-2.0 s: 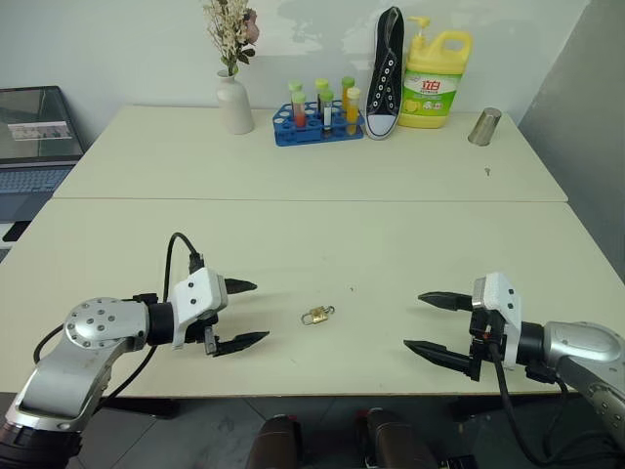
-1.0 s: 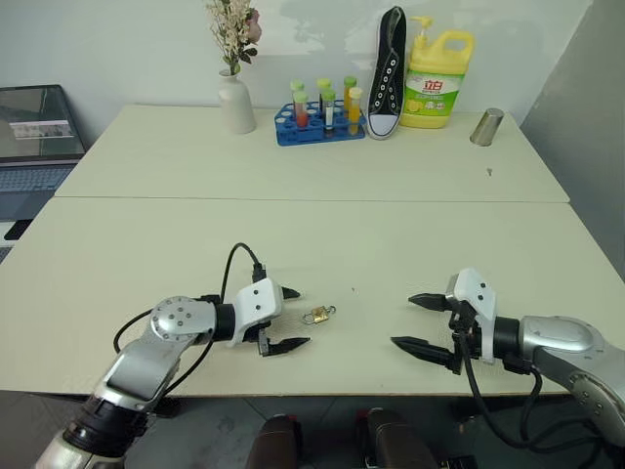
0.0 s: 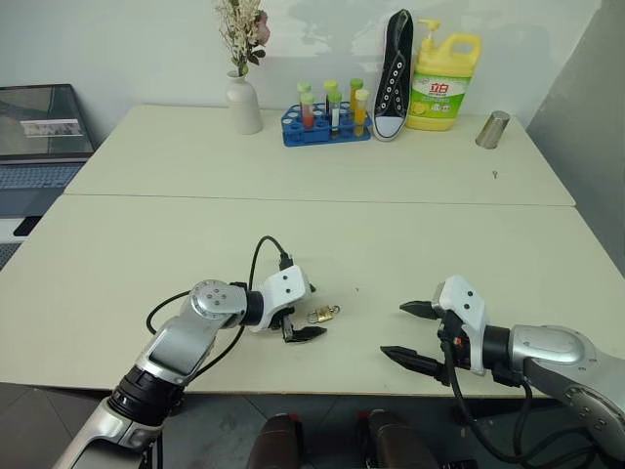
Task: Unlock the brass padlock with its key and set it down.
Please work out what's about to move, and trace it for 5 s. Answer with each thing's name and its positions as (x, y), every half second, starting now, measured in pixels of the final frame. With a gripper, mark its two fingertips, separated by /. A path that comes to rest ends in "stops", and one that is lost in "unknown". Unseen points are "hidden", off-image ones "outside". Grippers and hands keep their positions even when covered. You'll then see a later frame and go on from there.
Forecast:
brass padlock: (320, 315) (324, 317) (336, 279) (343, 246) (342, 251) (340, 256) (343, 258) (345, 259) (341, 256) (341, 265) (343, 266)
small silver key: (335, 310) (338, 315) (351, 278) (361, 246) (359, 252) (357, 258) (358, 261) (360, 261) (356, 258) (356, 267) hidden
left gripper: (316, 290)/(327, 329) (327, 309)/(334, 324) (343, 270)/(344, 284) (354, 236)/(350, 255) (352, 241)/(349, 260) (350, 246)/(347, 265) (353, 248)/(350, 267) (353, 248)/(351, 267) (350, 245)/(346, 264) (350, 255)/(346, 273) (353, 257)/(349, 276)
right gripper: (399, 307)/(380, 348) (399, 307)/(380, 348) (410, 297)/(389, 337) (404, 274)/(384, 312) (384, 263)/(369, 292) (364, 252)/(354, 272) (356, 258)/(355, 263) (357, 259)/(356, 263) (353, 257)/(353, 260) (364, 255)/(355, 277) (351, 248)/(340, 274)

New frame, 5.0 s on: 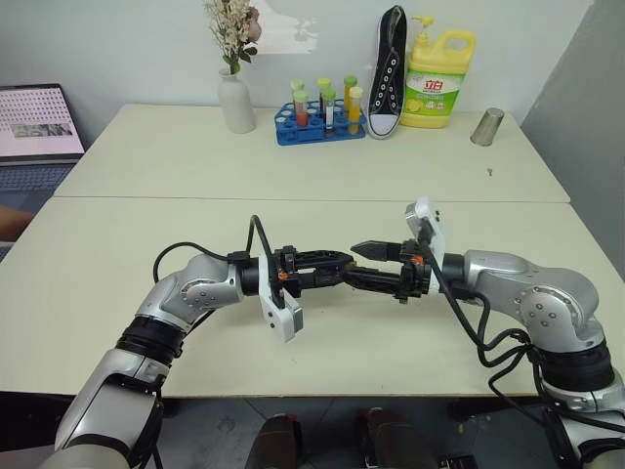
left gripper: (353, 257)/(349, 276) (353, 255)/(349, 274) (353, 254)/(349, 274) (335, 243)/(332, 255) (317, 233)/(316, 236) (334, 239)/(334, 243) (336, 254)/(335, 258) (334, 264)/(333, 270) (338, 266)/(337, 271) (339, 267)/(338, 271) (342, 263)/(341, 267)
right gripper: (351, 248)/(340, 274) (341, 260)/(337, 267) stops

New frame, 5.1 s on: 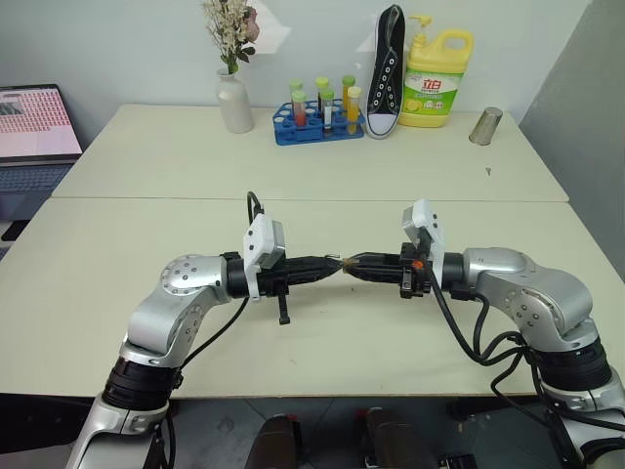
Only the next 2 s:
brass padlock: (343, 263) (343, 264) (349, 275) (355, 286) (357, 295)
left gripper: (343, 262)/(342, 266) (338, 262)/(337, 266) (317, 264)/(319, 282) (308, 262)/(312, 297) (289, 266)/(298, 312)
right gripper: (346, 259)/(344, 270) (346, 261)/(344, 272) (362, 270)/(354, 284) (380, 279)/(365, 297) (402, 284)/(386, 314)

